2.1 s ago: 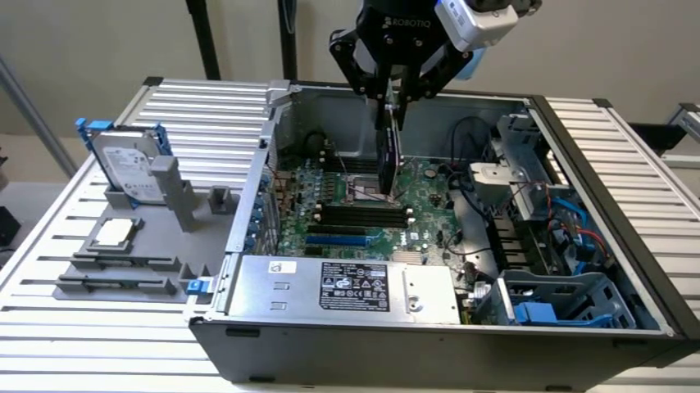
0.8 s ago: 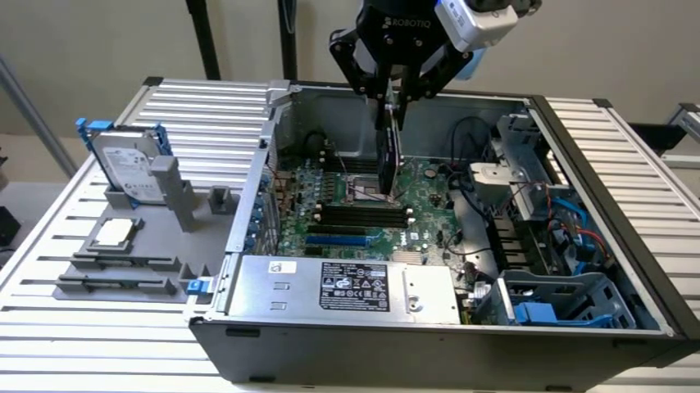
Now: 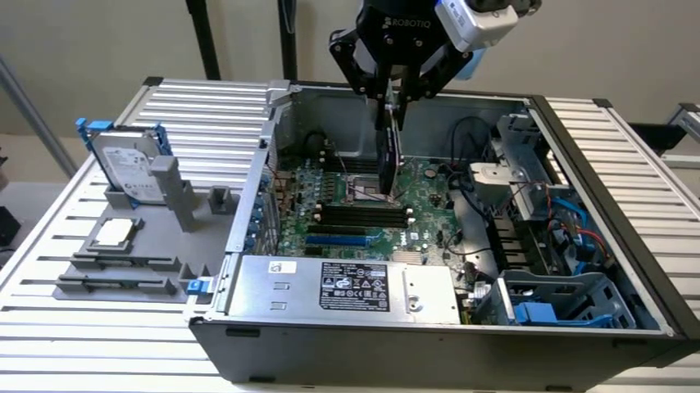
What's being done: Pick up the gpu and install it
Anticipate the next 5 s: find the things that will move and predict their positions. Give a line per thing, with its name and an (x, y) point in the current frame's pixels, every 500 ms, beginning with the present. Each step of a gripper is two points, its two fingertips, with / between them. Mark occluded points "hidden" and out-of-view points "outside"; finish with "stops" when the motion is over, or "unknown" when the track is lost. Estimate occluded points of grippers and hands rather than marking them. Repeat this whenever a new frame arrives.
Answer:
black two-finger gripper: (382, 130)/(398, 130) (381, 131)/(398, 130) (380, 132)/(397, 130) (380, 135)/(396, 131) (379, 136)/(395, 131) (378, 138)/(395, 132) (378, 140)/(394, 133) (377, 142)/(393, 134) stops

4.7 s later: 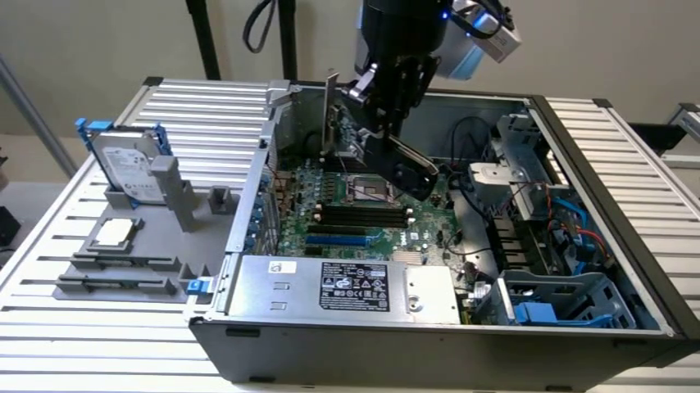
graphics card: (378, 152) (377, 153) (376, 155) (375, 157) (374, 160) (373, 163) (372, 166) (371, 169) (365, 174) (360, 180) (354, 185)
black two-finger gripper: (375, 145)/(389, 136) (374, 147)/(388, 139) (374, 149)/(387, 141) (375, 152)/(385, 143) (376, 155)/(384, 145) (378, 158)/(384, 148) (381, 160)/(385, 150) (383, 164)/(385, 153) (376, 169)/(378, 158) (370, 174)/(371, 163) (363, 179)/(364, 168)

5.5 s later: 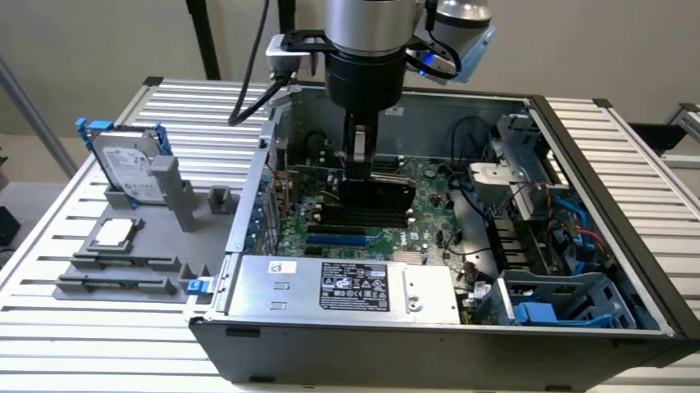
graphics card: (349, 190) (343, 195) (340, 201) (338, 206) (337, 210) (336, 212) (335, 213) (334, 215) stops
black two-finger gripper: (357, 184)/(358, 174) (350, 191)/(351, 180) (347, 197)/(348, 186) (344, 202)/(345, 191) (342, 207)/(343, 196) (341, 209)/(342, 198) (340, 211)/(341, 200) (338, 213)/(339, 202) stops

